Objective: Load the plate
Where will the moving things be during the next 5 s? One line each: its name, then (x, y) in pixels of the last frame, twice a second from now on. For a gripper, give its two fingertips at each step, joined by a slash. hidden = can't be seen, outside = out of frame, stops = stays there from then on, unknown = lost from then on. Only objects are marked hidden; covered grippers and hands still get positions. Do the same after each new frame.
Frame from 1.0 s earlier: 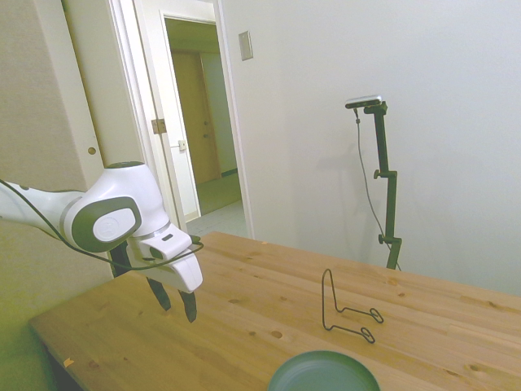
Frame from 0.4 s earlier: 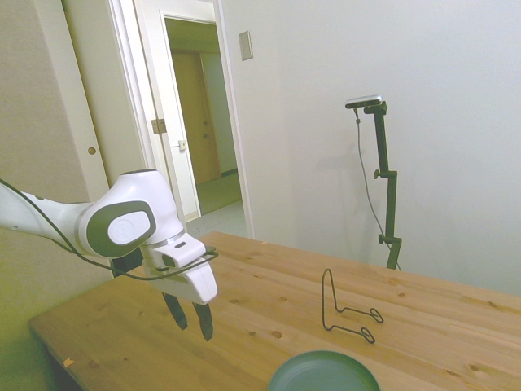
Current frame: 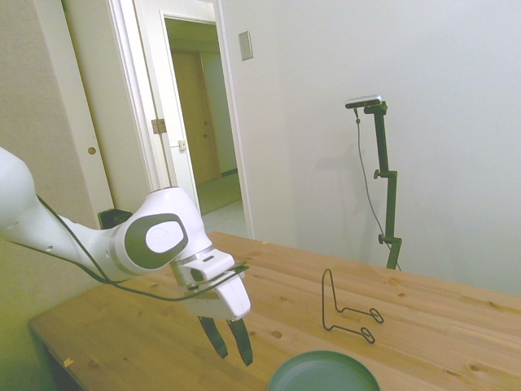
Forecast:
green plate: (323, 389) (323, 389) (323, 389) (323, 389) (323, 389) (323, 389) (321, 385) (311, 351) (296, 297) (291, 278) (299, 249)
gripper: (242, 355)/(220, 349) (279, 364)/(255, 359) (294, 369)/(269, 365) (297, 372)/(273, 368) (294, 372)/(273, 369) (288, 375)/(277, 373) (284, 376)/(282, 376) (275, 328)/(275, 328) (260, 259)/(260, 259) (258, 241)/(258, 241) (270, 213)/(270, 213)

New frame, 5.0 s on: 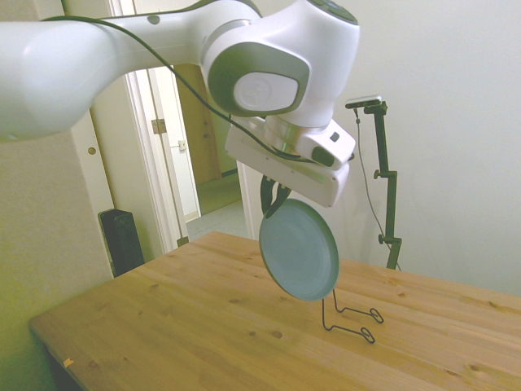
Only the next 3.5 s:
green plate: (299, 249) (322, 252) (324, 259) (330, 265) (335, 274) (339, 282) (343, 288) (344, 289)
gripper: (270, 213)/(270, 213) (294, 213)/(294, 213) (301, 226)/(301, 226) (309, 233)/(309, 233) (315, 243)/(315, 243) (322, 252)/(322, 252) (325, 256)/(325, 256) (324, 256)/(322, 253)

